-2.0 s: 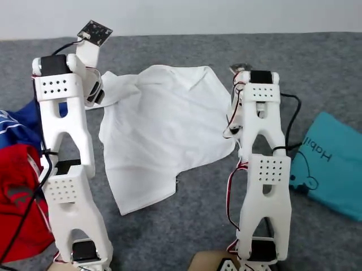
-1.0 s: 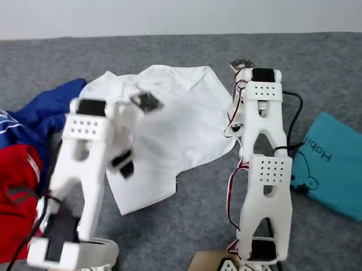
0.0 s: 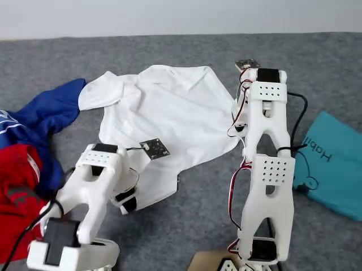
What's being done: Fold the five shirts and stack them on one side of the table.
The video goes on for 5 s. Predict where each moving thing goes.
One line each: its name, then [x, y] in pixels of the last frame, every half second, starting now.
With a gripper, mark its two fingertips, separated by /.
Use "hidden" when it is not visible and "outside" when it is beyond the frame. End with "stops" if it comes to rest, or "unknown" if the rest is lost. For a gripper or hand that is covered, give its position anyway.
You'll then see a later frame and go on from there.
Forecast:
white T-shirt: [160, 128] [158, 111] [157, 95] [152, 89] [147, 138] [156, 158] [164, 147] [169, 134] [171, 141] [171, 155] [172, 160]
left gripper: [132, 211]/[127, 211] [94, 143]/[86, 142] [56, 74]/[45, 73] [25, 20]/[12, 18] [0, 116]/[0, 127] [45, 82]/[41, 87] [82, 55]/[75, 55] [91, 46]/[85, 47] [98, 84]/[92, 84] [98, 144]/[92, 142] [96, 187]/[90, 185]
right gripper: [239, 131]/[243, 131] [253, 101]/[262, 101] [268, 72]/[280, 71] [287, 52]/[306, 53] [303, 92]/[329, 94] [277, 121]/[292, 121] [257, 112]/[265, 111] [253, 89]/[260, 88] [250, 105]/[257, 105] [250, 140]/[256, 141] [252, 157]/[258, 159]

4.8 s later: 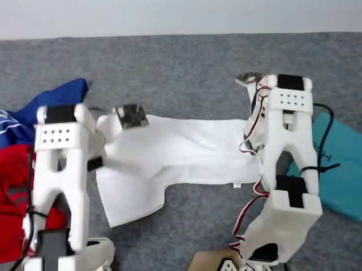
left gripper: [93, 171]/[87, 169] [101, 211]/[96, 209] [106, 216]/[88, 204] [103, 161]/[95, 156] [105, 141]/[99, 139] [99, 130]/[94, 129] [56, 115]/[50, 115] outside outside outside outside
right gripper: [252, 154]/[258, 155] [253, 163]/[259, 164] [253, 165]/[264, 165] [254, 136]/[268, 137] [248, 130]/[263, 129] [237, 129]/[253, 127] [220, 133]/[233, 129] [170, 164]/[183, 162] [135, 198]/[148, 191] [124, 221]/[139, 207] [125, 218]/[132, 210]

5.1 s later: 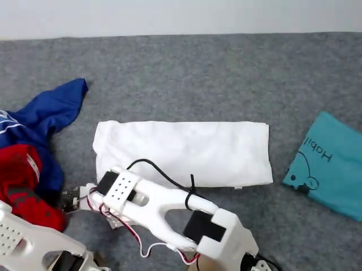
right gripper: [126, 217]/[131, 211] [116, 209]/[120, 203] [133, 179]/[137, 174] [137, 170]/[141, 165] [138, 163]/[144, 157] [149, 169]/[160, 159] [165, 159]/[179, 150] [149, 186]/[162, 174] [133, 213]/[145, 198] [127, 224]/[138, 210] [123, 222]/[131, 213]

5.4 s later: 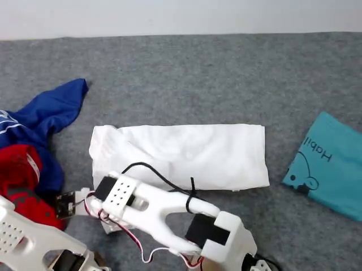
white T-shirt: [170, 166] [175, 160] [179, 156] stops
left gripper: outside outside outside outside outside [76, 155]/[70, 155] [90, 162]/[84, 162] [100, 171]/[95, 171] [103, 179]/[97, 179] [92, 183]/[86, 183] [91, 183]/[85, 183]
right gripper: [120, 220]/[124, 214] [123, 187]/[128, 182] [141, 158]/[146, 153] [152, 156]/[161, 148] [159, 152]/[170, 145] [185, 145]/[197, 140] [215, 137]/[226, 135] [234, 141]/[243, 141] [251, 153]/[258, 154] [242, 157]/[249, 157] [183, 160]/[189, 157]

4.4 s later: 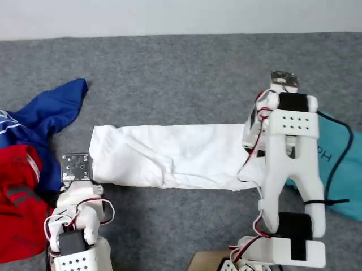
white T-shirt: [179, 156] [179, 156] [179, 156] [180, 156] [180, 155] [180, 155] [180, 155] [180, 155] [180, 155] [180, 155] [208, 150]
right gripper: [254, 156]/[261, 156] [195, 159]/[201, 157] [168, 168]/[174, 164] [165, 173]/[172, 169] [166, 164]/[172, 161] [191, 160]/[198, 158] [223, 150]/[234, 149] [238, 153]/[252, 153] [240, 156]/[254, 158] [239, 157]/[247, 158] [272, 137]/[278, 139]

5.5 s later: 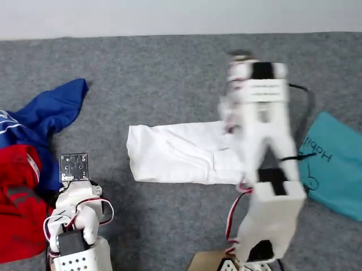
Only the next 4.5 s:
white T-shirt: [199, 150] [175, 148] [169, 149] [168, 150] [167, 152] stops
right gripper: [231, 132]/[237, 132] [163, 138]/[169, 135] [143, 145]/[149, 142] [149, 151]/[155, 148] [155, 157]/[161, 154] [157, 162]/[163, 159] [152, 166]/[159, 162] [138, 180]/[143, 175] [170, 146]/[176, 143] [197, 125]/[203, 124]

